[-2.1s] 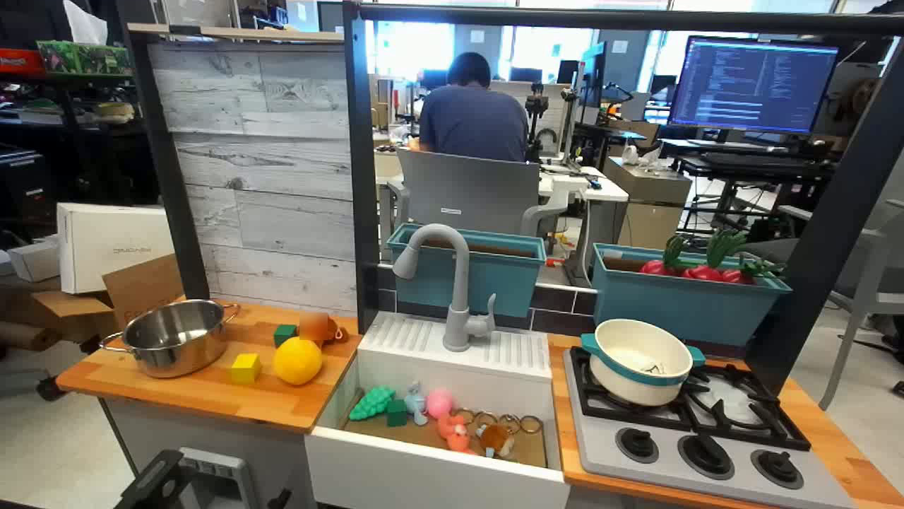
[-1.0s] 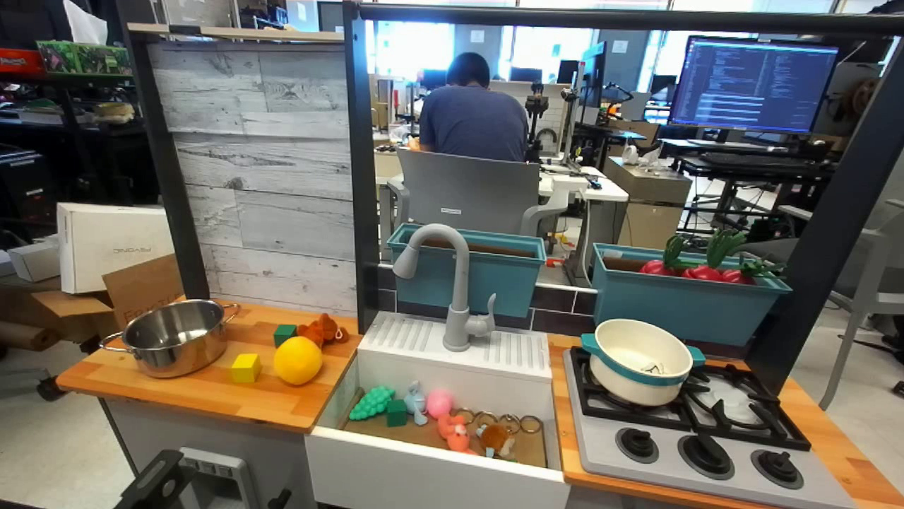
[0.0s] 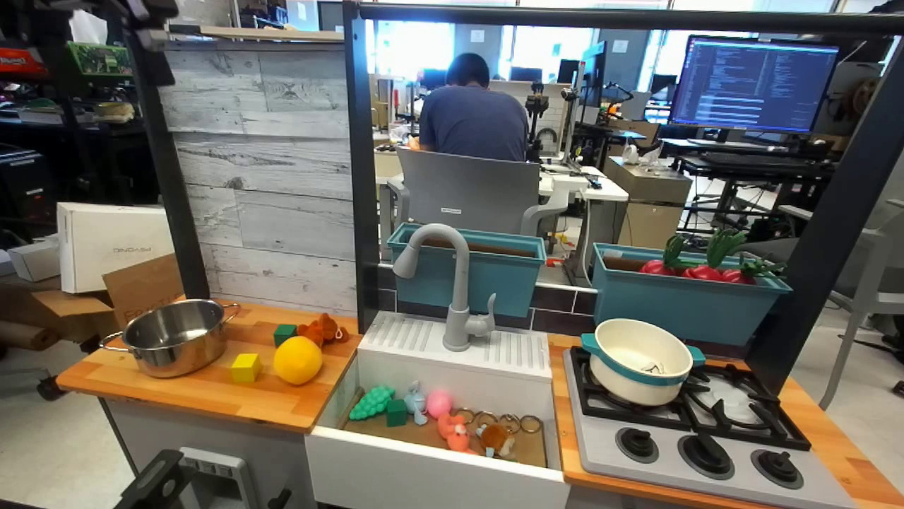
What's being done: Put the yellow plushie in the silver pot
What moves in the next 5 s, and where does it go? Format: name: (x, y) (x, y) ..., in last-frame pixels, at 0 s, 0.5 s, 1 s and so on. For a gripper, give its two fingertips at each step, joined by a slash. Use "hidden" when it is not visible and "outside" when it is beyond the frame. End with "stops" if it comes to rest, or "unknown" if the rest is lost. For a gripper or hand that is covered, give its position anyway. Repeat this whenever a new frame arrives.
gripper: (165, 87)/(86, 97) (198, 171)/(110, 166) (222, 204)/(142, 201) (281, 205)/(218, 210) (329, 198)/(272, 201) (341, 239)/(287, 240) (332, 267)/(279, 269) (319, 288)/(267, 293) (333, 333)/(276, 335) (333, 363)/(268, 358) (345, 338)/(291, 332)

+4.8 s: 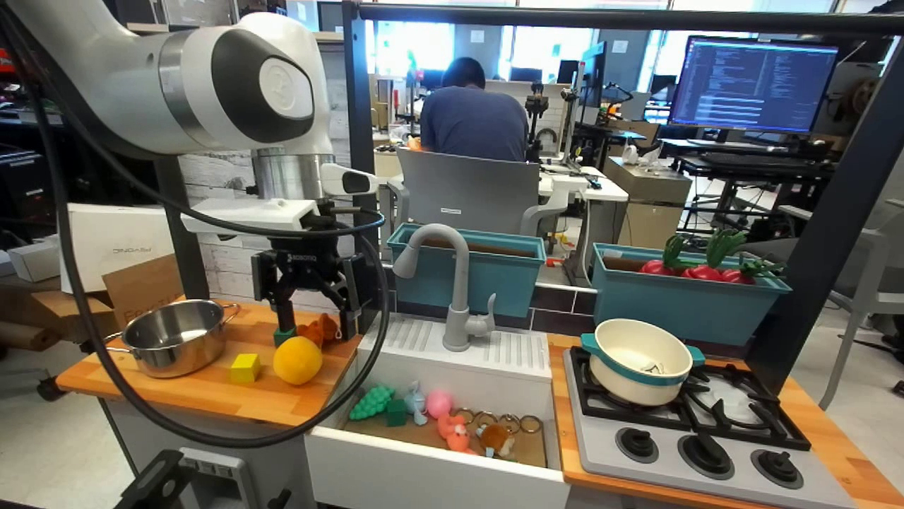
round yellow plushie: (298, 361) (298, 360) (295, 359) (291, 361) (287, 362) (285, 363) (287, 361) (290, 362) (301, 366) (307, 370) (293, 338)
gripper: (348, 337)/(291, 331) (341, 348)/(295, 344) (332, 347)/(292, 347) (300, 328)/(258, 322) (296, 353)/(252, 346) (304, 387)/(259, 378) (311, 358)/(268, 352) (308, 354)/(264, 349) (322, 358)/(280, 355) (316, 362)/(299, 361) (301, 346)/(295, 345)

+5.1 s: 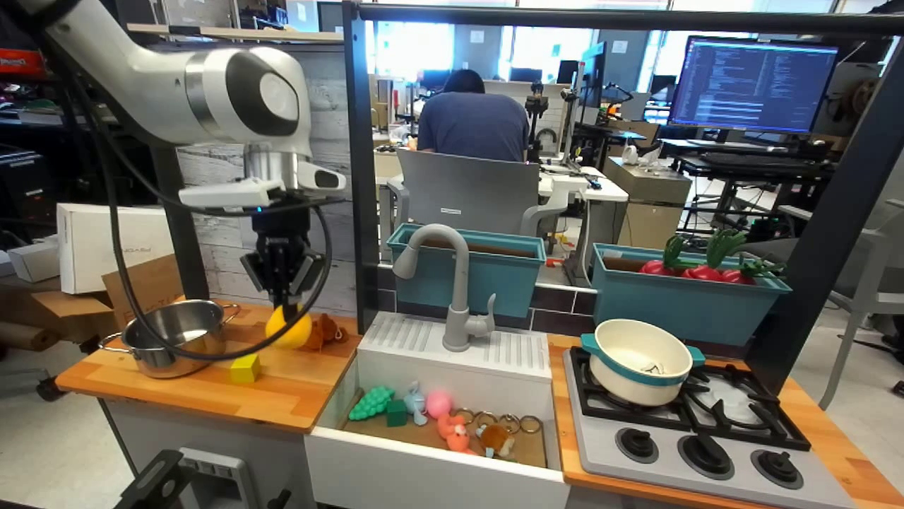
round yellow plushie: (288, 327) (210, 248) (102, 221) (99, 213) (159, 189) (193, 183) (171, 202) (157, 218) (168, 328) (174, 341) (176, 345)
gripper: (291, 320)/(286, 320) (215, 237)/(207, 236) (108, 209)/(96, 208) (90, 209)/(78, 209) (164, 178)/(155, 178) (196, 178)/(188, 178) (171, 196)/(163, 196) (156, 204)/(148, 204) (164, 203)/(136, 204) stops

